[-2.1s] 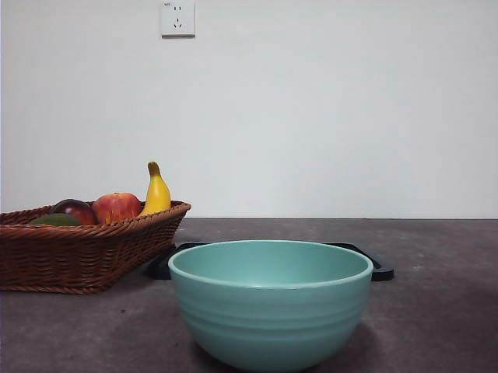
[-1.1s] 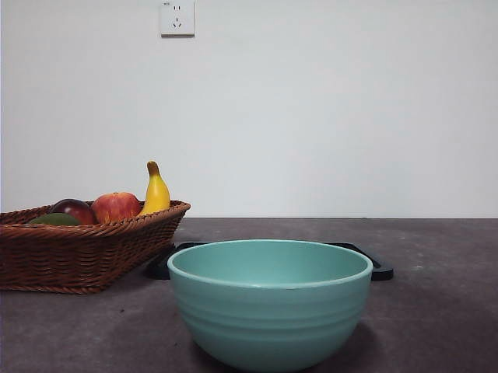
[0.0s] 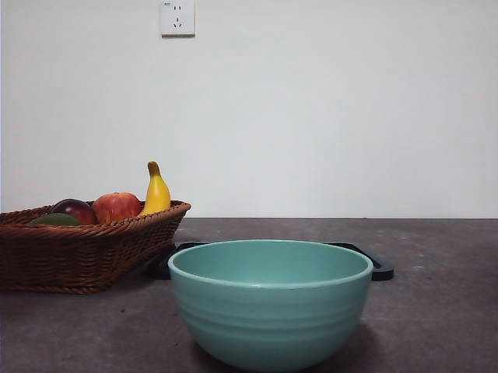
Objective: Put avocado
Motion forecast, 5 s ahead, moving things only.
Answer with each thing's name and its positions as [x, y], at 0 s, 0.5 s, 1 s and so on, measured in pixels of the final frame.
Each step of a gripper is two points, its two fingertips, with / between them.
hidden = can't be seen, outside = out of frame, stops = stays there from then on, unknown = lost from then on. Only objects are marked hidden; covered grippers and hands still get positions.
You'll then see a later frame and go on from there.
green avocado: [54, 232] [54, 232] [54, 232] [54, 232] [54, 232] [54, 232] [59, 200] [68, 147] [127, 75] [200, 140] [264, 268]
left gripper: outside outside [0, 70]/[9, 58] [0, 127]/[38, 117] [14, 199]/[71, 193] [26, 238]/[83, 236] [35, 211]/[89, 211] [46, 150]/[98, 153] [94, 80]/[159, 72] [167, 141]/[236, 141] [237, 263]/[302, 283]

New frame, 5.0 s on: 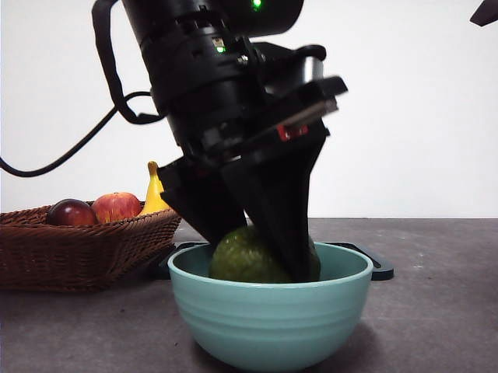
green avocado: [264, 267] [267, 280] [273, 297] [275, 297] [275, 297] [275, 297] [276, 296] [278, 296] [258, 268] [259, 191] [266, 210]
teal ribbed bowl: [270, 304] [270, 304] [270, 304] [270, 304] [270, 304] [270, 304] [271, 304] [273, 303] [252, 275] [255, 196] [264, 214]
left gripper: [237, 263]/[302, 283] [237, 277]/[304, 297] [237, 281]/[318, 296] [229, 147]/[294, 121] [96, 92]/[149, 51] [27, 88]/[39, 26] [12, 85]/[0, 23] stops
right gripper: [459, 0]/[475, 23] [459, 0]/[475, 23] [459, 0]/[475, 23] [459, 0]/[475, 23] [451, 0]/[470, 32] [386, 61]/[422, 109] [337, 152]/[370, 185] [313, 234]/[329, 243] [293, 238]/[301, 238] [295, 176]/[301, 176] [298, 200]/[303, 200]

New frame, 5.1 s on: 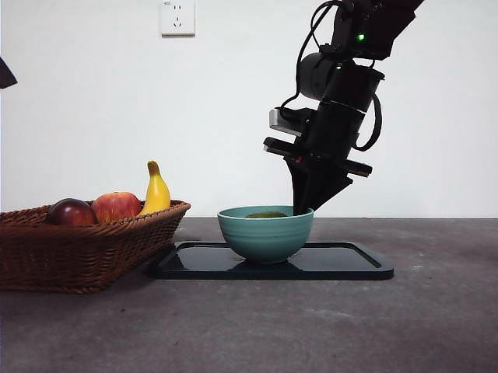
left gripper: [12, 85]/[0, 23] [12, 85]/[0, 23] [12, 85]/[0, 23] [13, 84]/[0, 23] [16, 72]/[23, 19] [21, 54]/[31, 34] outside outside outside outside outside
right gripper: [298, 219]/[303, 219] [294, 200]/[323, 203] [345, 7]/[380, 22] [451, 0]/[468, 35] [465, 2]/[479, 32] [464, 11]/[471, 23] [465, 14]/[469, 20] stops

